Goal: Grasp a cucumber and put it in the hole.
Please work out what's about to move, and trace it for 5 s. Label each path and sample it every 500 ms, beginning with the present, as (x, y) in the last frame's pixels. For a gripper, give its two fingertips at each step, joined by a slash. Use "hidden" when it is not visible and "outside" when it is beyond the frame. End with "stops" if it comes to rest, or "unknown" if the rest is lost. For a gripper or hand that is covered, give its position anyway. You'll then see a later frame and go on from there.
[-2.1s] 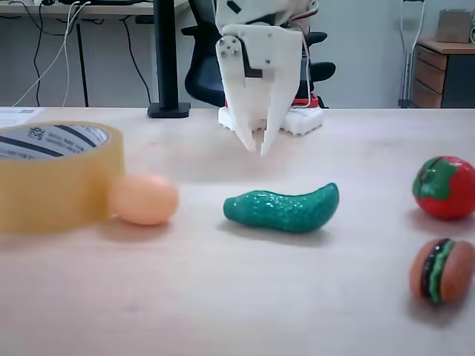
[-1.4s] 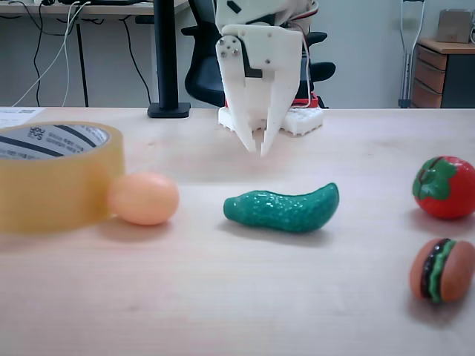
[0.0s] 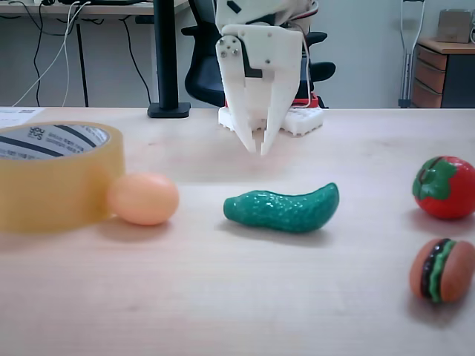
gripper: (249, 150)/(249, 150) (249, 150)/(249, 150) (249, 150)/(249, 150) (249, 150)/(249, 150) (237, 96)/(237, 96) (227, 20)/(227, 20) (228, 67)/(228, 67) (254, 121)/(254, 121) (273, 154)/(265, 155) (297, 175)/(288, 195) (296, 197)/(287, 222)

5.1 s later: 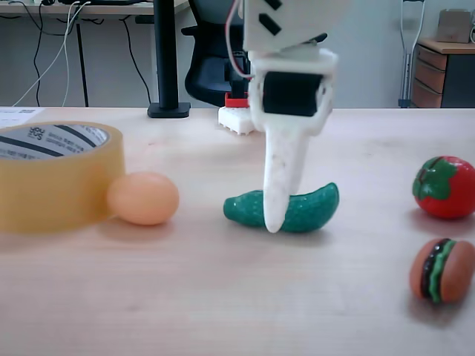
green toy cucumber: (284, 211) (289, 198) (303, 166) (301, 171) hidden hidden hidden hidden (30, 19) hidden hidden
gripper: (291, 201)/(281, 226) (282, 216)/(269, 239) (282, 221)/(279, 224) (283, 216)/(281, 217) (261, 177)/(258, 178) (125, 70)/(119, 69) outside (18, 43)/(15, 42) (37, 64)/(34, 63) (56, 69)/(6, 57) (59, 67)/(10, 55)

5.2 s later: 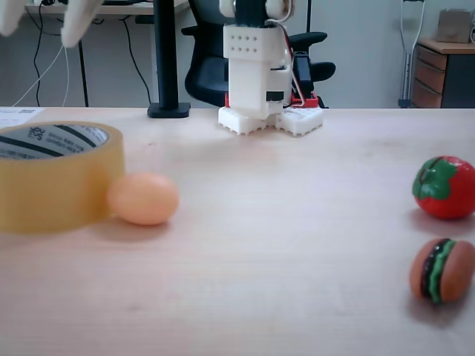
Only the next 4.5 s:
gripper: (60, 51)/(15, 40) (122, 38)/(82, 30) (177, 42)/(144, 35) (210, 53)/(185, 47) (226, 63)/(212, 60) (228, 93)/(223, 92) (233, 136)/(233, 136) (237, 148)/(237, 148) stops

